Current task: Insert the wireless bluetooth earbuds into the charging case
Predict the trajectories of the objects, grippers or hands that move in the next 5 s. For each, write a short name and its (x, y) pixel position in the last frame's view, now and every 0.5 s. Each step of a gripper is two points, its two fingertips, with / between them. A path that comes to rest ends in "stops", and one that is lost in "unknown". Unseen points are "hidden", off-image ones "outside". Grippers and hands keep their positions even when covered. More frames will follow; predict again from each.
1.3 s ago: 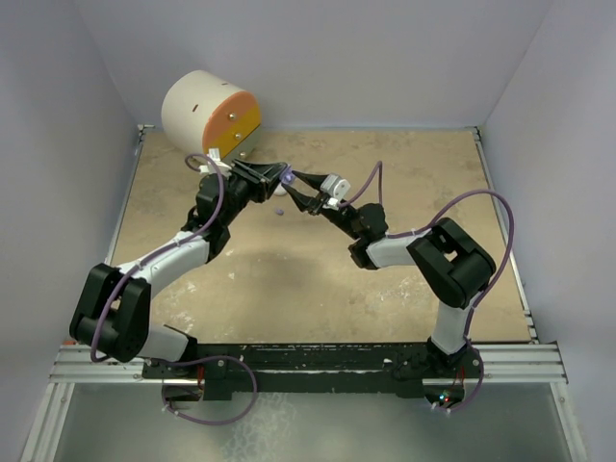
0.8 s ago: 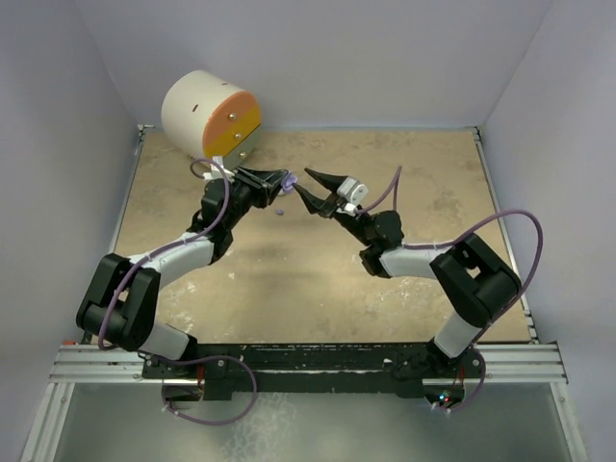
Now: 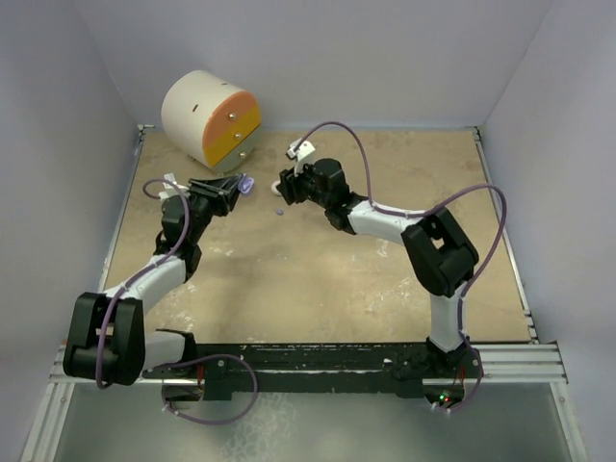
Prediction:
robot's right gripper: (277, 186)/(289, 177) (263, 195)/(274, 185) (260, 204)/(271, 195) (261, 212)/(273, 204) (261, 209)/(273, 202) (264, 211)/(276, 204) (264, 214)/(275, 206) (265, 222)/(273, 212) (272, 228)/(278, 217) (280, 226)/(284, 220) (290, 219)/(295, 215)

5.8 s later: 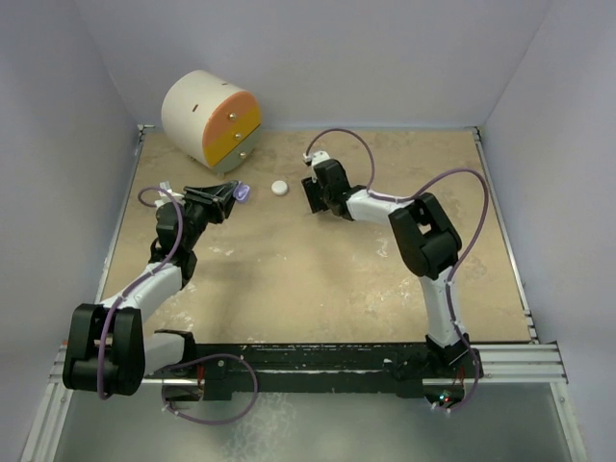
robot's right gripper: (315, 203)/(330, 196) (332, 199)/(348, 194) (327, 200)/(343, 194) (319, 198)/(333, 192) (316, 202)/(328, 195) (316, 214)/(326, 206) (320, 218)/(331, 211) (325, 216)/(338, 209) (329, 214)/(342, 208) (326, 208)/(339, 202) (328, 206)/(338, 201)

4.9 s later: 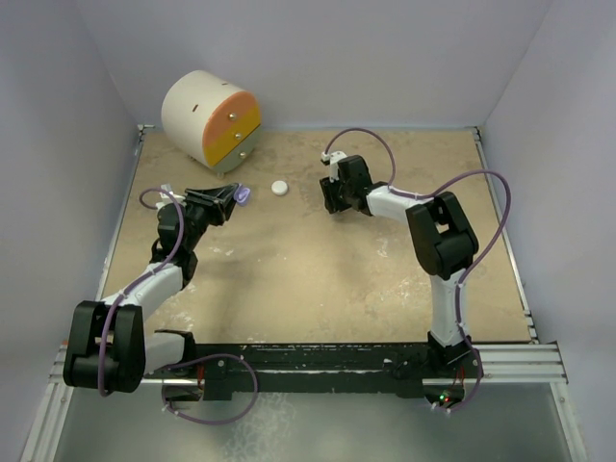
purple charging case: (242, 194) (242, 194) (242, 194) (242, 194) (247, 193) (265, 187) (278, 184) (282, 183) (287, 180) stops
purple earbud: hidden hidden hidden hidden hidden (315, 149) (299, 162) (296, 164) (294, 166) stops
robot's left gripper: (237, 190)/(236, 185) (237, 190)/(236, 185) (237, 190)/(236, 185) (237, 190)/(236, 185) (242, 188)/(241, 184) (263, 182)/(262, 177) (275, 179)/(275, 174) (280, 177)/(280, 171) (287, 174)/(287, 169) stops
robot's right gripper: (327, 206)/(338, 201) (332, 203)/(341, 199) (332, 203)/(339, 200) (335, 201)/(336, 201) (327, 164)/(328, 163) (315, 148)/(316, 147) (299, 160)/(300, 159) (294, 163)/(295, 162) (294, 164)/(295, 163) stops

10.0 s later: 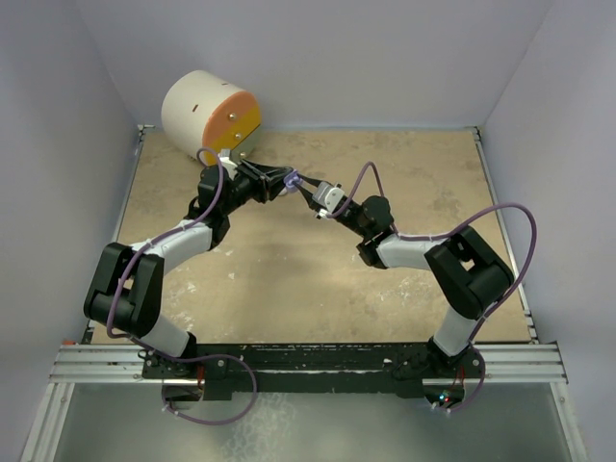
purple charging case: (292, 181) (291, 179) (292, 182) (290, 185) (289, 184) (287, 180) (299, 181) (310, 182) (310, 183) (310, 184) (305, 188)
purple earbud: (295, 179) (295, 177) (295, 180) (294, 183) (293, 182) (291, 178) (303, 179) (312, 181) hidden hidden hidden
robot's left gripper: (291, 174)/(291, 169) (291, 173)/(291, 168) (290, 177)/(290, 172) (289, 180)/(289, 175) (288, 180)/(289, 175) (280, 170)/(279, 165) (306, 169)/(305, 164) (304, 180)/(303, 174) (306, 181)/(306, 176) (305, 184)/(305, 178) (303, 189)/(302, 183)
robot's right gripper: (292, 181)/(295, 175) (291, 183)/(296, 175) (302, 156)/(312, 147) (298, 178)/(310, 171) (302, 180)/(314, 175) (305, 187)/(317, 181) (306, 195)/(326, 188) (307, 199)/(332, 191) (304, 203)/(329, 195) (307, 195)/(333, 189) (317, 190)/(344, 186)

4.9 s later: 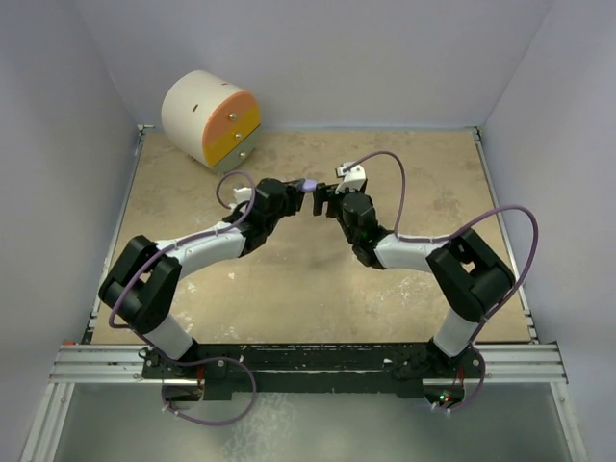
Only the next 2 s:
purple charging case: (308, 185) (293, 201) (297, 216) (315, 219) (321, 221)
robot's left gripper: (303, 187)/(303, 181) (280, 193)/(282, 187) (301, 210)/(305, 207) (317, 212)/(322, 210) (313, 217)/(325, 212)
robot's right gripper: (315, 191)/(342, 186) (333, 178)/(363, 176) (342, 173)/(372, 172) (347, 176)/(376, 176) (350, 175)/(379, 175)

